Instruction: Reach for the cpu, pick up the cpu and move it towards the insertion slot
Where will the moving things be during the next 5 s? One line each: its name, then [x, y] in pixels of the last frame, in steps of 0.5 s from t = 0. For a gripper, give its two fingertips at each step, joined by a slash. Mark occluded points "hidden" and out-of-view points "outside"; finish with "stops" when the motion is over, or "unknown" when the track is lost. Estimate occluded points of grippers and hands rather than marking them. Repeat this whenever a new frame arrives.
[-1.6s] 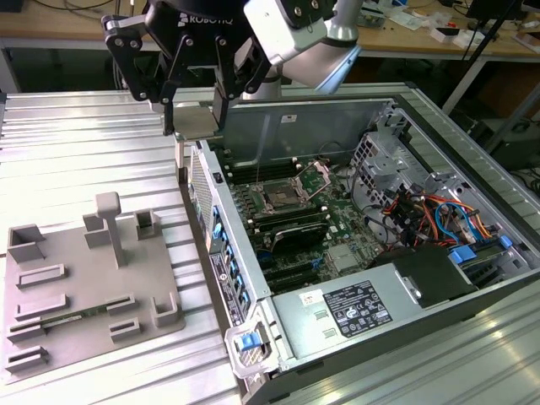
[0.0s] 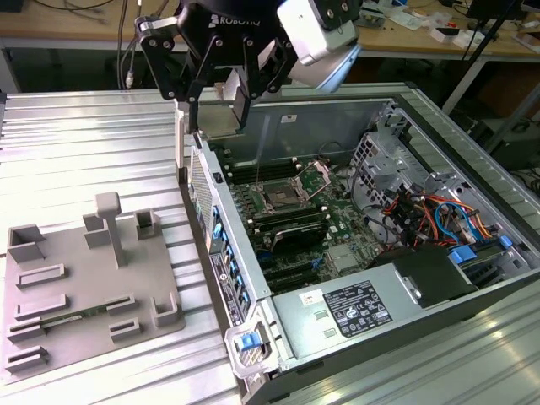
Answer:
square silver CPU: [218, 121] [222, 120] [227, 120] [231, 120] [235, 120] [238, 120] [241, 119] [244, 119] [247, 119] [250, 119] [253, 118]
gripper: [236, 127]/[195, 132] [242, 127]/[202, 132] [248, 126]/[209, 131] [251, 126]/[211, 131] [252, 126]/[213, 131] [254, 126]/[215, 131] [257, 125]/[219, 130] [260, 125]/[221, 130] [262, 125]/[224, 130] [264, 125]/[226, 130] [266, 125]/[228, 129]

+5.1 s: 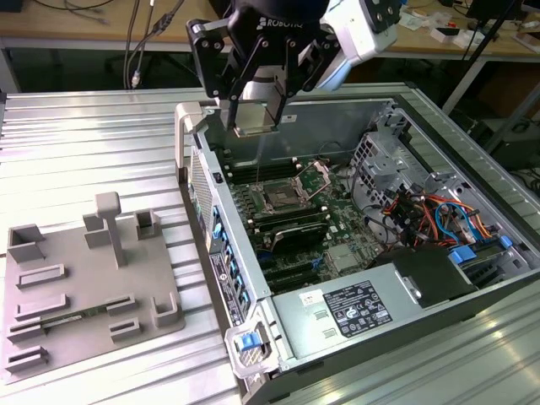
square silver CPU: [254, 118] [259, 118] [263, 118] [266, 118] [269, 117] [272, 117] [275, 117] [279, 117] [283, 117] [287, 116] [290, 116]
gripper: [267, 124]/[230, 129] [272, 124]/[235, 129] [276, 124]/[239, 128] [279, 123]/[242, 128] [282, 123]/[246, 128] [285, 123]/[249, 127] [287, 123]/[252, 127] [291, 122]/[256, 127] [295, 122]/[260, 126] [299, 122]/[265, 126] [302, 121]/[267, 126]

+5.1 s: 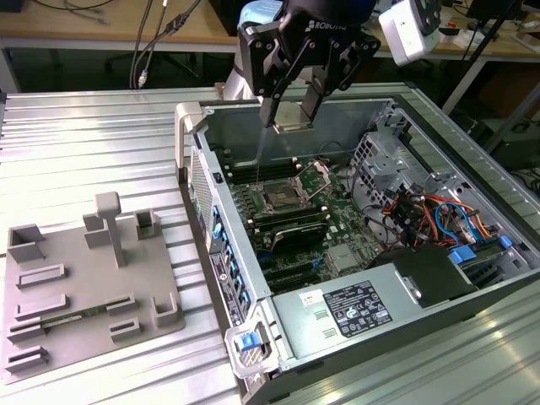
square silver CPU: [290, 116] [293, 116] [296, 116] [298, 116] [302, 116] [306, 116] [310, 116] [313, 116] [315, 115] [317, 115] [320, 115]
gripper: [302, 121]/[268, 126] [305, 121]/[271, 125] [307, 121]/[273, 125] [308, 121]/[275, 125] [314, 120]/[281, 124] [317, 120]/[285, 124] [320, 120]/[288, 124] [323, 119]/[290, 124] [325, 119]/[293, 123] [327, 119]/[295, 123] [329, 119]/[298, 123]

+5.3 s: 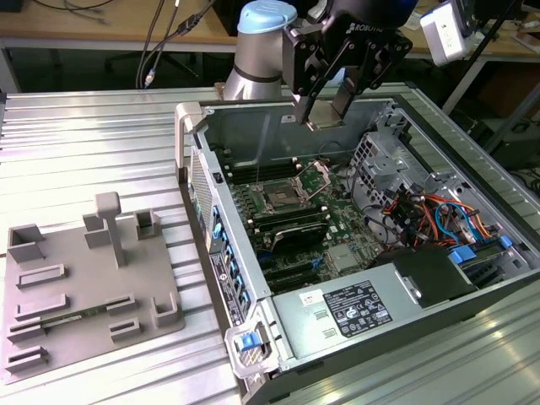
square silver CPU: [322, 115] [323, 112] [323, 109] [324, 106] [324, 104] [323, 99] [322, 94] [321, 88] [321, 84] [321, 82] [321, 79]
gripper: [332, 119]/[300, 123] [333, 118]/[302, 122] [332, 115]/[301, 119] [333, 113]/[302, 117] [333, 109]/[303, 112] [334, 104]/[304, 107] [334, 98]/[305, 100] [332, 93]/[303, 95] [330, 89]/[301, 91] [330, 87]/[301, 89] [330, 85]/[302, 86]

